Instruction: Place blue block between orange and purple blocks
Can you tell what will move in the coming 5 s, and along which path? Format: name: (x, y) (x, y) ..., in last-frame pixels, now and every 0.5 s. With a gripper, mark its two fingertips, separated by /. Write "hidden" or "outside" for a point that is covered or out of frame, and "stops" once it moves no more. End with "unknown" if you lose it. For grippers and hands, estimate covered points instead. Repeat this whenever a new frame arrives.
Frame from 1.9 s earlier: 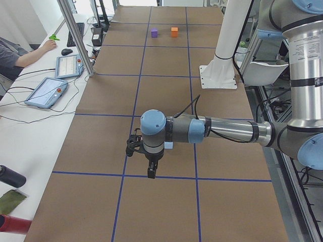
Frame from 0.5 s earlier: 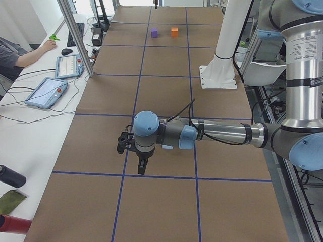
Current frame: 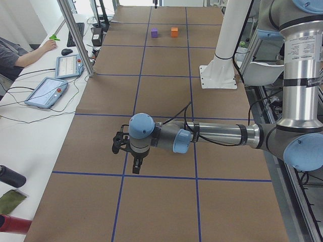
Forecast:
light blue block: hidden hidden (168, 142) (168, 142) (168, 142) (167, 141) (167, 139) (166, 130) (161, 99) (159, 78) (160, 76)
left gripper: (135, 173)/(138, 165) (137, 164)/(139, 157) (140, 155)/(142, 148) (152, 151)/(153, 144) (164, 147)/(164, 140) (166, 145)/(166, 139) (167, 143)/(167, 137) (166, 134)/(166, 128) (162, 102)/(162, 97) (159, 80)/(159, 76) (160, 77)/(160, 73)

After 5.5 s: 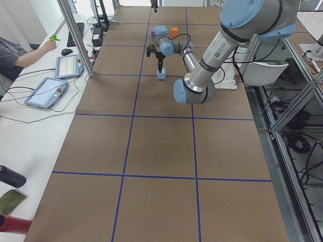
light blue block: (161, 74) (161, 74) (161, 74) (161, 74) (161, 74) (161, 74) (161, 74) (160, 73) (159, 62) (158, 43) (160, 32)
left gripper: (160, 73)/(160, 69) (147, 88)/(146, 84) (135, 106)/(133, 102) (129, 146)/(131, 143) (124, 178)/(129, 175) (127, 181)/(132, 178) (129, 183)/(135, 180) (134, 187)/(138, 181) (138, 189)/(142, 181) (140, 188)/(143, 180) (141, 187)/(144, 179)
right gripper: (155, 13)/(155, 11) (157, 26)/(157, 24) (158, 40)/(158, 38) (160, 54)/(160, 51) (161, 65)/(161, 62) (162, 70)/(162, 66) (163, 74)/(163, 70) (162, 75)/(162, 71) (161, 64)/(161, 61) (160, 45)/(160, 41) (162, 33)/(162, 31)

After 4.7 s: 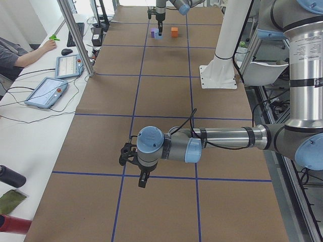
light blue block: (158, 34) (162, 30) (165, 28) (165, 29) stops
right gripper: (160, 36)/(160, 33) (164, 31)/(164, 29) (167, 29)/(167, 27) (166, 30)/(166, 27) (165, 29)/(165, 26) (164, 20)/(164, 17) (165, 7)/(165, 5) outside outside outside outside

